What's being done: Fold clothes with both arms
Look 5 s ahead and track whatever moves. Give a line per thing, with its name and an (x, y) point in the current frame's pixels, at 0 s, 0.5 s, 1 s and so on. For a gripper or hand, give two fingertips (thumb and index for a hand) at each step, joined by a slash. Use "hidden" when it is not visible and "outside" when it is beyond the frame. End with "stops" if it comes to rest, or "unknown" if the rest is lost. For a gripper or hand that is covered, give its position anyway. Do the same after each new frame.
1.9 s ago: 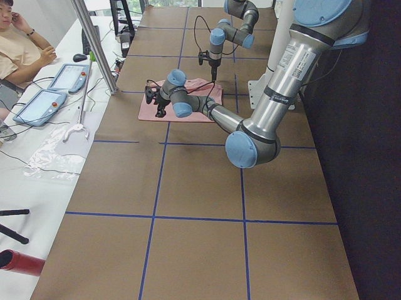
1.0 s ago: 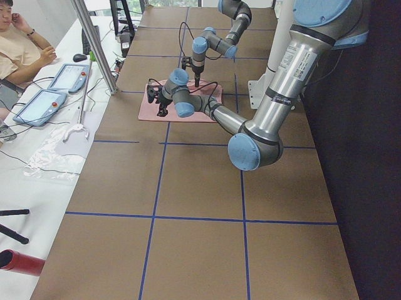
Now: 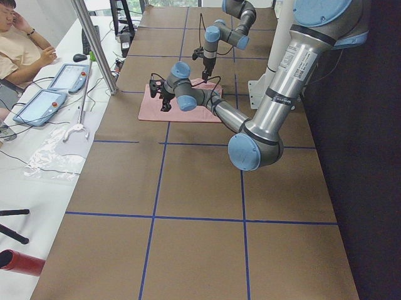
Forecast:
pink shirt: (181, 101) (181, 101) (181, 101) (182, 101) (183, 100) (185, 99) (186, 98) stops
hand on the left: (14, 20)/(13, 12) (14, 20)/(14, 12) (14, 19)/(14, 12) (14, 19)/(14, 12) (14, 19)/(13, 12) (13, 19)/(13, 11) (14, 18)/(12, 11) (14, 17)/(11, 10) (15, 17)/(11, 10) (30, 29)/(31, 27) (45, 42)/(51, 44)
robot's left gripper: (163, 111)/(161, 99) (167, 109)/(165, 98) (167, 109)/(165, 97) (167, 108)/(165, 97) (167, 108)/(165, 96) (173, 106)/(171, 95) (204, 105)/(199, 95) (222, 113)/(216, 104) (228, 117)/(221, 109) (231, 117)/(225, 110) (232, 117)/(227, 111)
robot's right gripper: (206, 83)/(210, 76) (211, 86)/(217, 82) (214, 88)/(220, 85) (216, 88)/(221, 85) (219, 87)/(219, 87) (219, 82)/(219, 82) (221, 78)/(221, 78) stops

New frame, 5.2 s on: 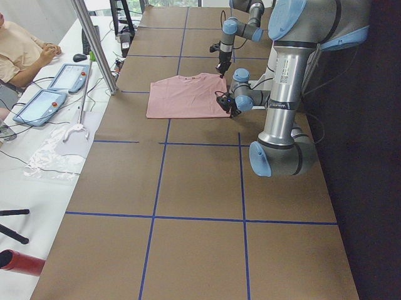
pink shirt: (189, 97) (191, 95) (194, 94) (197, 93) (192, 93) (187, 94) (184, 94) stops
robot's left gripper: (231, 117)/(228, 112) (230, 115)/(229, 115) (231, 107)/(231, 107) (233, 92)/(233, 91) (201, 88)/(200, 88) (182, 100)/(182, 99) (173, 102)/(173, 102) (155, 110)/(155, 107) (156, 106)/(154, 98) (160, 108)/(161, 100) (147, 134)/(152, 126)
robot's right gripper: (222, 78)/(222, 78) (222, 78)/(222, 78) (224, 75)/(225, 75) (230, 65)/(231, 65) (206, 64)/(206, 64) (183, 70)/(183, 69) (176, 72)/(177, 72) (167, 75)/(169, 75) (158, 70)/(168, 68) (164, 60)/(173, 57) (170, 38)/(173, 32)

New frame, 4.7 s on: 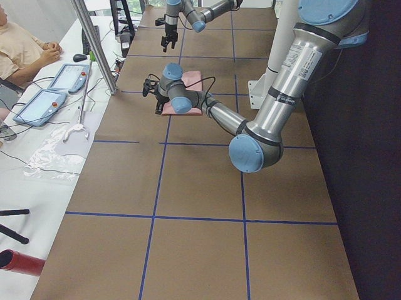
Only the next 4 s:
robot's left gripper: (157, 114)/(159, 106) (142, 145)/(149, 136) (146, 158)/(153, 147) (166, 193)/(175, 176) (172, 209)/(177, 187) (173, 215)/(177, 192) (176, 213)/(180, 190) (177, 211)/(181, 188) (174, 209)/(178, 186)
robot's right gripper: (166, 53)/(173, 49) (173, 30)/(174, 24) (181, 15)/(180, 9) (188, 13)/(188, 7) (190, 13)/(190, 7) stops

